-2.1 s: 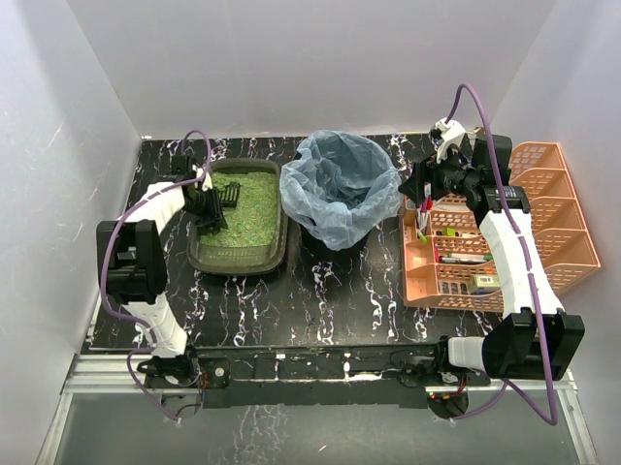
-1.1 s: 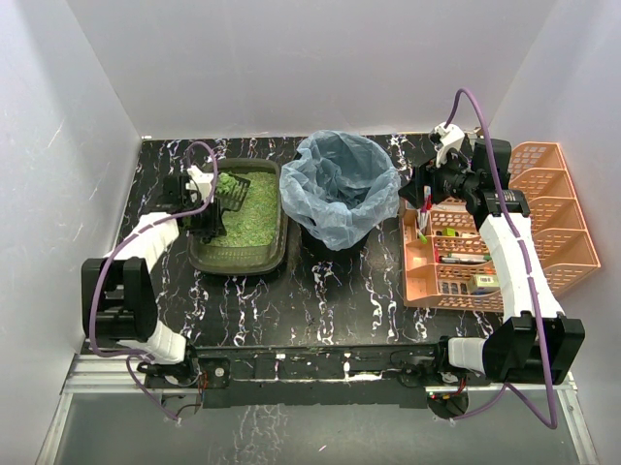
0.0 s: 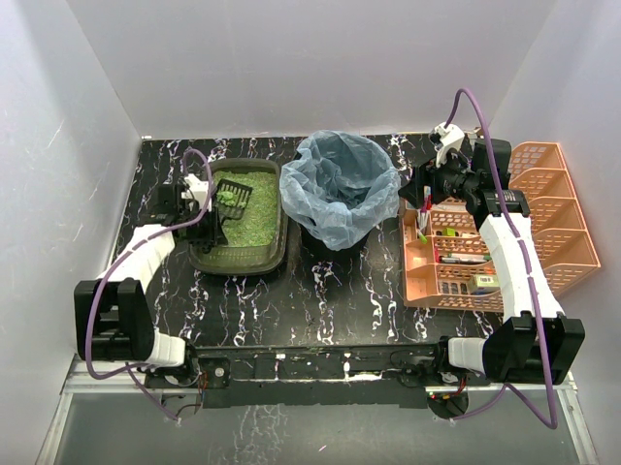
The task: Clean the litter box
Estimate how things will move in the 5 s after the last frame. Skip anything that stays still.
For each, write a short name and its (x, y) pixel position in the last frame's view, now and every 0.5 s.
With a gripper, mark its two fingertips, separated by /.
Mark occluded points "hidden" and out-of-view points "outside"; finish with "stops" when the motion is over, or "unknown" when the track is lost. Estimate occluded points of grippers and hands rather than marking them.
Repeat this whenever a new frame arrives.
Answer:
black slotted litter scoop: (228, 204) (236, 209) (231, 210) (228, 211) (233, 212) (233, 210) (229, 205) (222, 194) (225, 172) (261, 152) (304, 151)
green litter clump: (226, 198) (235, 202) (232, 204) (231, 205) (239, 206) (239, 202) (237, 197) (230, 185) (234, 166) (270, 147) (312, 150)
robot's left gripper: (223, 242)/(228, 242) (225, 246)/(231, 247) (223, 249)/(228, 249) (222, 249)/(227, 250) (223, 249)/(228, 250) (226, 248)/(231, 248) (223, 244)/(229, 244) (217, 235)/(223, 236) (213, 213)/(220, 214) (240, 188)/(246, 190) (283, 190)/(289, 193)
robot's right gripper: (400, 190)/(420, 179) (400, 190)/(420, 179) (399, 190)/(420, 179) (399, 190)/(420, 179) (399, 190)/(420, 179) (399, 190)/(420, 179) (400, 191)/(421, 180) (403, 195)/(425, 183) (404, 197)/(426, 184) (407, 196)/(430, 184) (410, 199)/(434, 187)

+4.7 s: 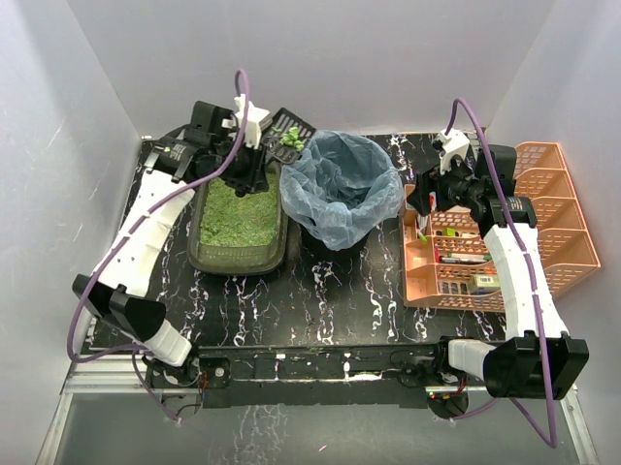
black slotted litter scoop: (281, 143) (323, 158) (333, 150) (340, 148) (338, 148) (337, 144) (336, 142) (308, 131) (250, 149) (227, 183) (241, 216)
green litter clump: (291, 139) (330, 158) hidden (347, 152) hidden hidden hidden hidden hidden hidden hidden
robot's left gripper: (263, 185)/(269, 187) (289, 190)/(295, 195) (290, 173)/(295, 180) (293, 159)/(295, 166) (298, 145)/(298, 151) (293, 147)/(294, 152) (287, 154)/(290, 160) (282, 163)/(287, 170) (207, 182)/(215, 185) (216, 227)/(222, 226) (241, 249)/(246, 246)

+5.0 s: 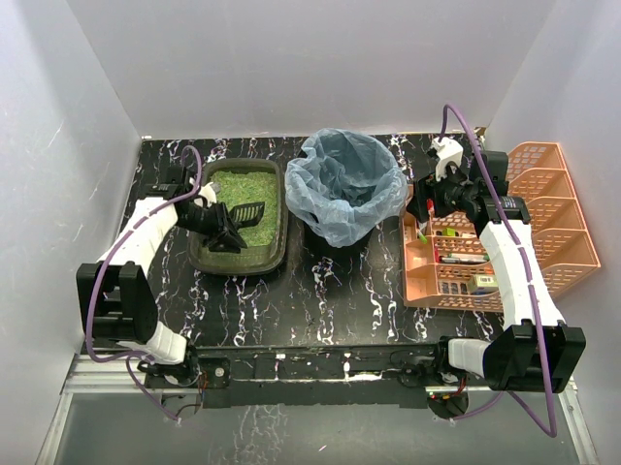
black slotted litter scoop: (242, 218) (241, 226) (232, 225) (227, 226) (222, 225) (220, 217) (220, 210) (223, 207) (225, 209) (225, 207) (235, 204)
robot's left gripper: (241, 250)/(246, 246) (249, 249)/(252, 243) (244, 245)/(246, 239) (238, 242)/(240, 236) (234, 245)/(235, 238) (227, 236)/(230, 230) (227, 232)/(230, 227) (229, 234)/(233, 230) (225, 238)/(231, 235) (222, 237)/(227, 236) (226, 240)/(232, 240)

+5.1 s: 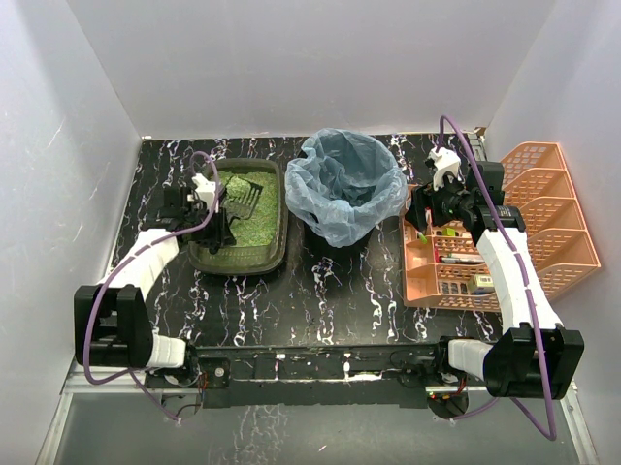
black slotted litter scoop: (238, 204) (232, 206) (227, 207) (225, 207) (231, 208) (229, 210) (230, 211) (231, 208) (243, 211) (230, 207) (230, 207)
green litter clump: (238, 188) (231, 192) (226, 194) (223, 195) (229, 196) (226, 199) (227, 200) (229, 196) (244, 199) (235, 202) (246, 204)
robot's left gripper: (229, 240)/(234, 241) (227, 243)/(232, 243) (225, 245)/(230, 245) (222, 244)/(227, 244) (224, 244)/(229, 245) (218, 248)/(223, 248) (222, 247)/(227, 248) (223, 242)/(228, 242) (229, 247)/(234, 248) (219, 244)/(224, 245) (222, 244)/(228, 245)

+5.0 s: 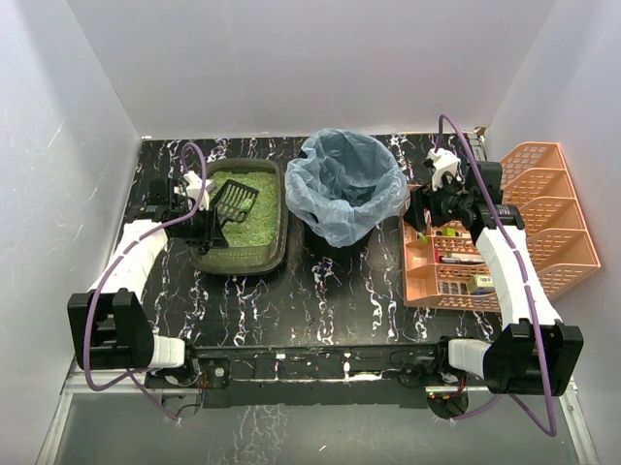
black slotted litter scoop: (230, 207) (228, 186) (234, 154) (264, 135) (304, 142) (327, 145) (337, 144) (341, 146) (343, 138) (339, 147) (334, 150)
green litter clump: (246, 204) (247, 179) (251, 151) (282, 134) (319, 147) (334, 155) hidden (347, 154) (351, 143) (344, 152) hidden
robot's left gripper: (223, 244)/(228, 244) (225, 223)/(230, 222) (228, 194)/(233, 194) (254, 176)/(260, 177) (283, 184)/(289, 187) (291, 181)/(297, 186) (298, 170)/(303, 176) (300, 164)/(302, 170) (301, 154)/(304, 160) (295, 155)/(296, 161) (292, 155)/(292, 160)

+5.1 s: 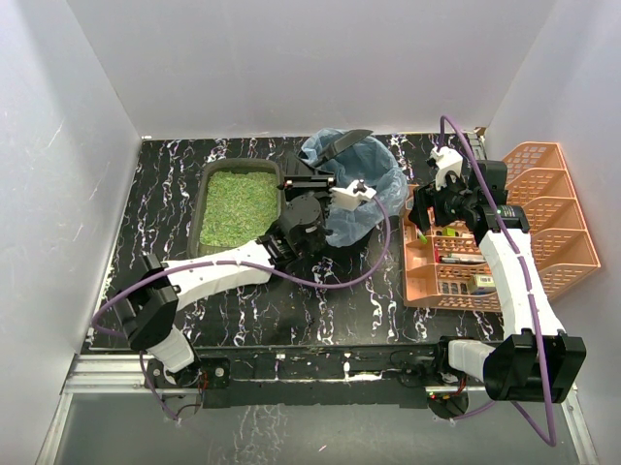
black slotted litter scoop: (333, 150) (322, 125) (247, 144) (226, 194) (230, 210) (228, 215) (225, 208) (227, 201) (231, 196) (235, 193) (234, 192)
robot's left gripper: (291, 154)/(292, 159) (280, 146)/(284, 152) (220, 184)/(227, 187) (218, 231)/(224, 231) (231, 241)/(235, 238) (237, 236)/(240, 231) (232, 229)/(235, 224) (229, 221)/(232, 216) (230, 221)/(235, 217) (232, 225)/(237, 223) (227, 219)/(232, 218)

